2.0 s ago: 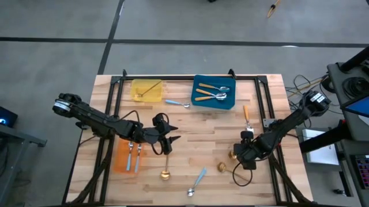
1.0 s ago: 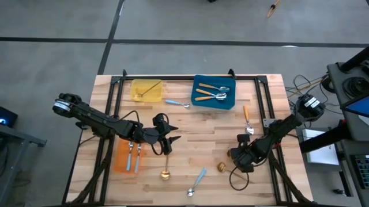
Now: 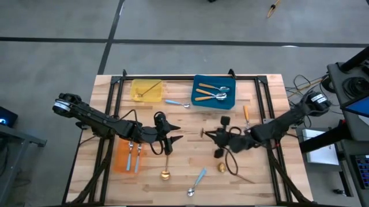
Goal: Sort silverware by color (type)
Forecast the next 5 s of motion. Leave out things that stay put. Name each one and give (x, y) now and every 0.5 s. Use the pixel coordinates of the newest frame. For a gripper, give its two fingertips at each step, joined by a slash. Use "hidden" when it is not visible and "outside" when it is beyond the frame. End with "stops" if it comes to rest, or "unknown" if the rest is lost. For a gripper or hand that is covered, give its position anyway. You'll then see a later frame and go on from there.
gold spoon: (212, 136) (198, 125) (188, 113) (177, 100) (172, 97) (168, 96) (167, 96) (167, 97) (166, 95) (165, 93) (164, 90)
robot's left gripper: (181, 128)/(183, 135) (179, 131)/(181, 138) (170, 118)/(173, 126) (153, 99)/(157, 106) (153, 94)/(157, 100) (152, 92)/(157, 98) (156, 91)/(161, 96) (156, 91)/(159, 93) (157, 91)/(157, 91) (156, 90)/(156, 90) (151, 84)/(151, 84)
robot's right gripper: (205, 133)/(205, 133) (189, 122)/(189, 122) (181, 114)/(181, 113) (173, 94)/(173, 94) (164, 92)/(164, 92) (163, 92)/(163, 92) (163, 93)/(163, 93) (163, 94)/(163, 94) (163, 94)/(163, 94) (163, 97)/(165, 92) (167, 92)/(169, 87)

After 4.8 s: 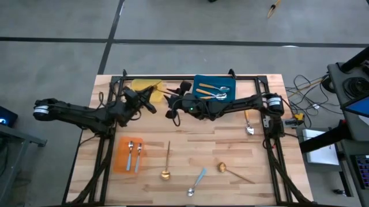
gold spoon: (164, 92) (164, 88) (163, 88) (163, 88) (163, 87) (164, 87) (163, 77) (158, 70) (154, 72) (154, 78) (152, 83)
robot's left gripper: (152, 86)/(152, 86) (152, 81)/(152, 81) (151, 81)/(151, 81) (150, 82)/(150, 82) (152, 83)/(152, 83) (151, 82)/(152, 83) (147, 80)/(151, 84) (134, 75)/(139, 81) (121, 71)/(127, 74) (128, 74)/(135, 79) (153, 85)/(157, 92)
robot's right gripper: (165, 94)/(167, 89) (169, 92)/(172, 86) (171, 92)/(174, 86) (174, 92)/(175, 86) (175, 89)/(175, 89) (175, 89)/(175, 89) (176, 83)/(176, 83) (169, 72)/(169, 72) (165, 71)/(165, 71) (163, 78)/(163, 78) (166, 83)/(166, 83)

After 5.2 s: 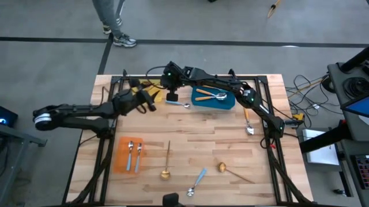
robot's left gripper: (155, 84)/(159, 90) (163, 84)/(166, 90) (164, 84)/(166, 89) (165, 86)/(165, 87) (165, 86)/(165, 86) (163, 81)/(163, 82) (157, 76)/(157, 76) (152, 80)/(153, 80) (153, 82)/(153, 83) (152, 86)/(152, 86) (152, 88)/(152, 88)
robot's right gripper: (165, 85)/(165, 85) (167, 87)/(167, 87) (167, 88)/(167, 88) (167, 89)/(167, 89) (167, 89)/(168, 87) (177, 85)/(178, 83) (187, 92)/(187, 90) (192, 101)/(193, 99) (194, 111)/(195, 109) stops

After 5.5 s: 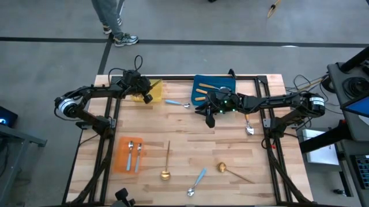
robot's left gripper: (151, 88)/(152, 88) (151, 88)/(152, 89) (151, 87)/(151, 88) (150, 82)/(151, 83) (159, 91)/(160, 93) (164, 91)/(165, 93) (175, 97)/(176, 98) (175, 101)/(176, 102) stops
robot's right gripper: (195, 112)/(195, 110) (195, 112)/(195, 110) (195, 112)/(195, 110) (195, 112)/(195, 110) (195, 111)/(195, 109) (194, 120)/(195, 119) (204, 128)/(205, 127) (208, 127)/(208, 125) (207, 127)/(208, 125) (207, 124)/(207, 122) (208, 120)/(208, 117)

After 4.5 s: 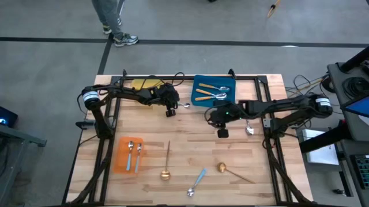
blue-handled silver spoon: (178, 103) (178, 103) (178, 103) (178, 104) (178, 105) (178, 106) (179, 109) (179, 110) (178, 112) (175, 129) (166, 146)
robot's left gripper: (176, 101)/(177, 103) (176, 101)/(177, 103) (176, 101)/(177, 103) (176, 100)/(177, 104) (175, 103)/(176, 108) (176, 108)/(177, 110) (177, 111)/(177, 112) (176, 112)/(176, 112) (178, 113)/(178, 113) (173, 130)/(173, 130) (164, 151)/(165, 151)
robot's right gripper: (207, 124)/(207, 122) (208, 120)/(208, 117) (209, 120)/(209, 117) (209, 120)/(209, 118) (209, 120)/(209, 118) (209, 120)/(209, 118) (209, 120)/(209, 118) (209, 120)/(209, 118) (209, 120)/(209, 118) (209, 120)/(209, 118) (208, 117)/(207, 114)

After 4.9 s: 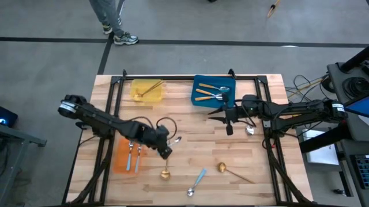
blue-handled silver spoon: (170, 145) (152, 150) (134, 154) (126, 155) stops
robot's left gripper: (167, 147)/(168, 147) (143, 157)/(143, 158) (127, 156)/(127, 156) (124, 155)/(124, 155) (123, 153)/(124, 153) (123, 153)/(124, 153) (124, 154)/(125, 154) (124, 153)/(125, 153) (122, 154)/(124, 155) stops

